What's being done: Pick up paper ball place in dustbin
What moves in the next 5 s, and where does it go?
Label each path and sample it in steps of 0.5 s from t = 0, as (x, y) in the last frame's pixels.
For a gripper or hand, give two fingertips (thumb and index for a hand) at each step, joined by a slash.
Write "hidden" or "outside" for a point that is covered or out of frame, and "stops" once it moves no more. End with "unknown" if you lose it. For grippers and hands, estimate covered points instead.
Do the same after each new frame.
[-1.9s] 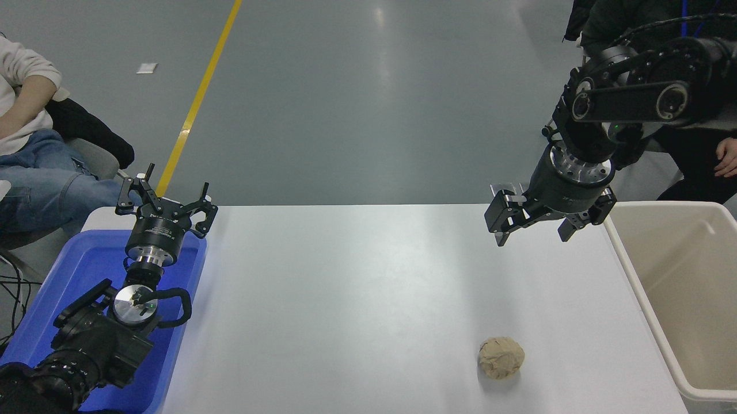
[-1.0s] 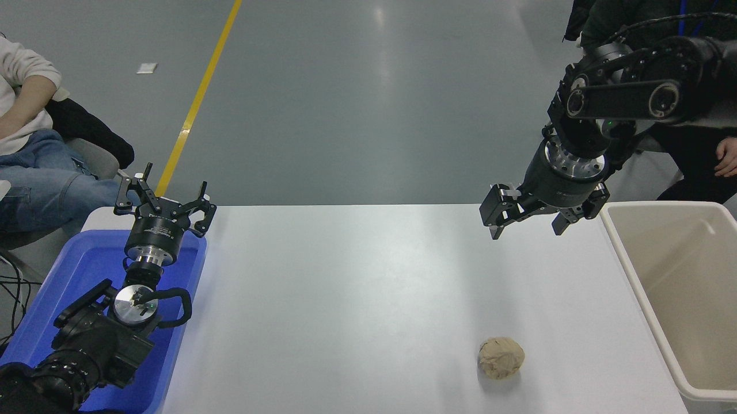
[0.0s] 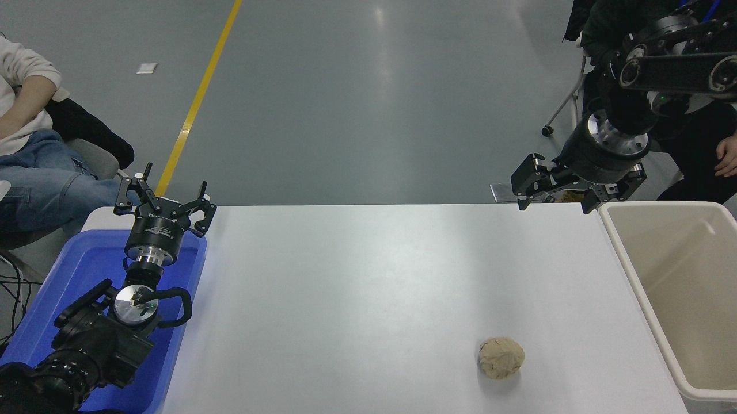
crumpled brown paper ball: (501, 358) (501, 358) (501, 358) (501, 358) (501, 358) (501, 358) (501, 358) (502, 355) (520, 329) (541, 276) (563, 213)
robot's right gripper: (523, 204)/(581, 208) (531, 248)/(590, 252) (503, 305)/(555, 303) (492, 323)/(541, 323) (488, 334)/(536, 335) (483, 345)/(532, 348) (486, 351)/(520, 355) (501, 350)/(501, 350) (521, 326)/(521, 326) (541, 263)/(541, 263) (562, 196)/(562, 196)

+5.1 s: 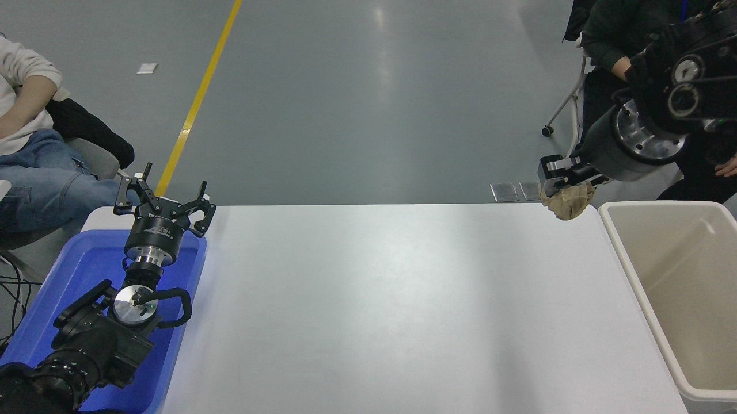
crumpled brown paper ball: (568, 198) (636, 139) hidden hidden (730, 288) (730, 292) hidden hidden hidden hidden hidden
human hand on the left: (656, 71)/(661, 83) (675, 60)/(672, 82) (667, 77)/(668, 87) (665, 78)/(667, 89) (666, 80)/(669, 92) (667, 78)/(667, 90) (672, 78)/(669, 90) (668, 77)/(669, 89) (666, 80)/(668, 92) (676, 94)/(678, 106) (702, 114)/(702, 129)
human hand on the right: (720, 156)/(716, 168) (720, 159)/(716, 170) (720, 156)/(716, 169) (719, 155)/(716, 168) (720, 156)/(716, 168) (720, 156)/(716, 168) (720, 156)/(716, 169) (720, 156)/(717, 169) outside outside (727, 176)/(730, 185)
robot's right gripper: (566, 186)/(566, 186) (632, 132)/(632, 132) outside outside (728, 290)/outside (718, 278)/outside (721, 242)/outside (720, 134)/outside (696, 64)/(680, 116) (680, 28)/(644, 79) (603, 95)/(566, 134)

